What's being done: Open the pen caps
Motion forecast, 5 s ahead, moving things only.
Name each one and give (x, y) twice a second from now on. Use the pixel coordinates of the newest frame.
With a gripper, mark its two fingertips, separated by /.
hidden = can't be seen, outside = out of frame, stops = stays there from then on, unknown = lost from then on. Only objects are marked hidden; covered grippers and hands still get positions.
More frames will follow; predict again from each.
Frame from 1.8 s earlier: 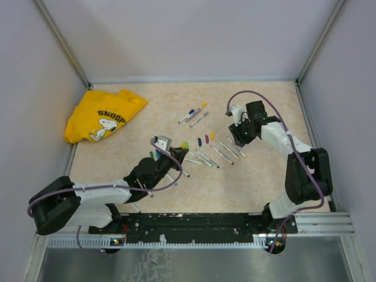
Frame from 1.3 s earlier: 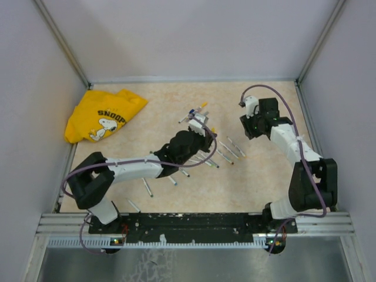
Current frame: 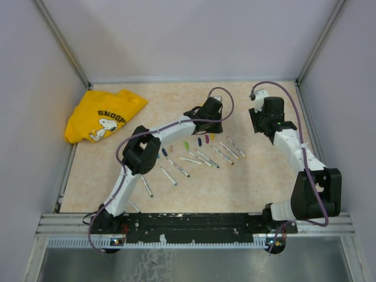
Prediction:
dark blue pen cap: hidden hidden hidden hidden (192, 112) (192, 112) (192, 112) (191, 112) (191, 111) (190, 111) (184, 114)
robot's left gripper: (219, 130)/(221, 130) (217, 131)/(221, 131) (212, 127)/(217, 129) (182, 112)/(192, 116) (178, 112)/(188, 118) (180, 111)/(189, 116) (184, 112)/(188, 114) (184, 113)/(187, 115) (184, 115)/(186, 116) (182, 115)/(184, 116) (177, 120)/(178, 120)
robot's right gripper: (256, 125)/(263, 122) (255, 125)/(262, 122) (252, 125)/(258, 123) (241, 134)/(246, 130) stops

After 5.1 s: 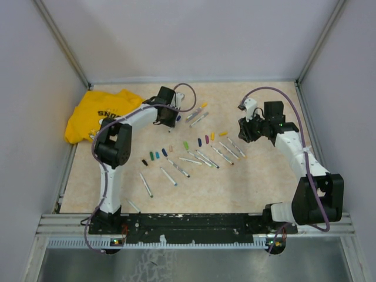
white pen with blue tip: (175, 124) (170, 130) (169, 130) (166, 124) (180, 145) (186, 154) (186, 152) (192, 151) (197, 148) (201, 146) (205, 147)
dark blue pen cap: (179, 118) (175, 123) (173, 123) (170, 115) (183, 135) (187, 143) (184, 142) (189, 141) (194, 139) (198, 136) (200, 138)
robot's left gripper: (172, 125)/(173, 125) (168, 128)/(172, 129) (169, 128)/(169, 128) (168, 121)/(168, 121) (180, 141)/(180, 141) (188, 153)/(188, 153) (185, 148)/(185, 148) (192, 147)/(192, 147) (198, 148)/(198, 148) (191, 146)/(197, 152) (182, 143)/(192, 152)
robot's right gripper: (239, 136)/(244, 132) (239, 136)/(244, 132) (237, 136)/(242, 132) (227, 138)/(230, 133) (215, 146)/(217, 140) (209, 154)/(210, 146) (203, 159)/(205, 150) (195, 159)/(199, 152) (194, 158)/(196, 155) (195, 153)/(196, 152) (204, 152)/(205, 152)

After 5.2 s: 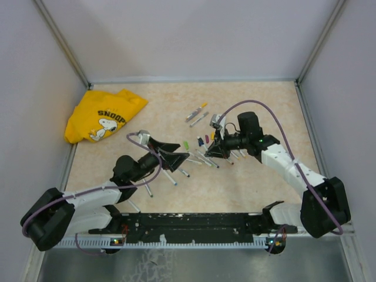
white pen with blue tip: (206, 150) (206, 150) (206, 150) (206, 150) (206, 150) (206, 150) (206, 150) (216, 145) (229, 137) (240, 131) (241, 136)
robot's left gripper: (180, 145)/(188, 153) (180, 146)/(188, 154) (185, 146)/(194, 153) (187, 142)/(197, 147) (186, 141)/(196, 147) (198, 139)/(206, 143) (202, 138)/(206, 139) (200, 133)/(200, 133) (166, 99)/(166, 99) (173, 136)/(173, 136) (187, 154)/(188, 154)
robot's right gripper: (205, 153)/(206, 152) (206, 154)/(206, 154) (206, 155)/(206, 154) (206, 155)/(206, 154) (206, 155)/(206, 154) (206, 155)/(206, 154) (206, 156)/(206, 155) (204, 152)/(204, 151) (204, 152)/(204, 151) (241, 136)/(241, 135) (245, 143)/(246, 143)

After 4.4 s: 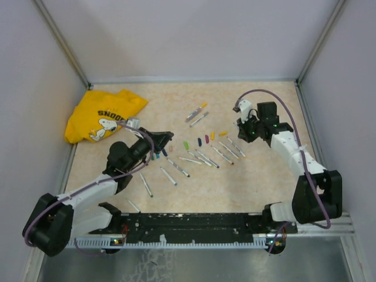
white pen with blue tip: (240, 130) (241, 135) (242, 140) (243, 145) stops
robot's left gripper: (172, 133)/(172, 133) (187, 153)/(187, 153) (186, 152)/(186, 152) (185, 152)/(185, 152) (185, 152)/(185, 152) (185, 152)/(185, 152) (185, 152)/(185, 152) (189, 148)/(190, 148) (213, 137)/(213, 137) (231, 126)/(232, 126) (234, 129)/(235, 130)
robot's right gripper: (239, 136)/(240, 135) (245, 144)/(246, 143) (246, 146)/(246, 146) (245, 148)/(247, 147) (244, 148)/(247, 147) (244, 149)/(248, 147) (245, 145)/(248, 143) (244, 142)/(248, 139) (247, 136)/(252, 133) (260, 128)/(265, 127) (261, 127)/(266, 126)

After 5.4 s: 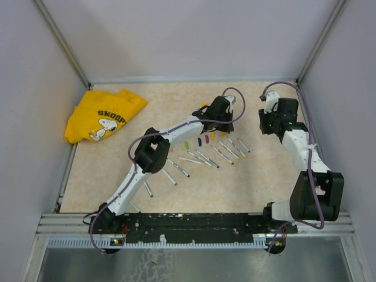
robot's left gripper: (232, 129)/(232, 129) (230, 129)/(233, 129) (229, 129)/(234, 130) (227, 127)/(237, 130) (206, 107)/(218, 113) (184, 106)/(197, 112) (184, 109)/(196, 116) (185, 108)/(197, 115) (186, 112)/(197, 118) (186, 112)/(197, 118) (193, 111)/(196, 113)
robot's right gripper: (261, 127)/(265, 126) (260, 128)/(264, 126) (260, 128)/(264, 126) (258, 128)/(262, 126) (254, 129)/(258, 127) (245, 132)/(248, 130) (243, 133)/(246, 131) stops

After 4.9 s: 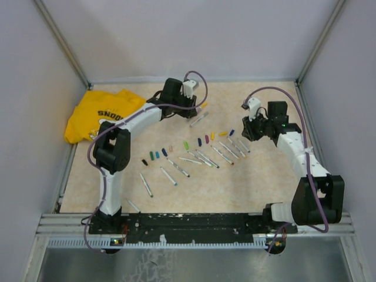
white pen with yellow cap: (197, 111) (197, 111) (197, 111) (197, 111) (195, 111) (187, 111) (172, 124) (168, 127) (165, 128) (165, 127) (176, 139)
robot's left gripper: (192, 112)/(196, 114) (191, 112)/(196, 115) (187, 110)/(190, 112) (188, 112)/(190, 114) (188, 114)/(190, 116) (183, 117)/(183, 117) (164, 135)/(166, 136) (166, 128)/(170, 129) (165, 130)/(165, 130) (163, 121)/(163, 121) (181, 147)/(181, 147)
robot's right gripper: (242, 134)/(245, 132) (242, 134)/(245, 132) (242, 134)/(245, 132) (242, 134)/(245, 132) (242, 134)/(245, 132) (242, 134)/(245, 132) (242, 134)/(245, 132) (242, 134)/(245, 132) (240, 135)/(243, 132) (232, 133)/(235, 130) (220, 143)/(222, 136)

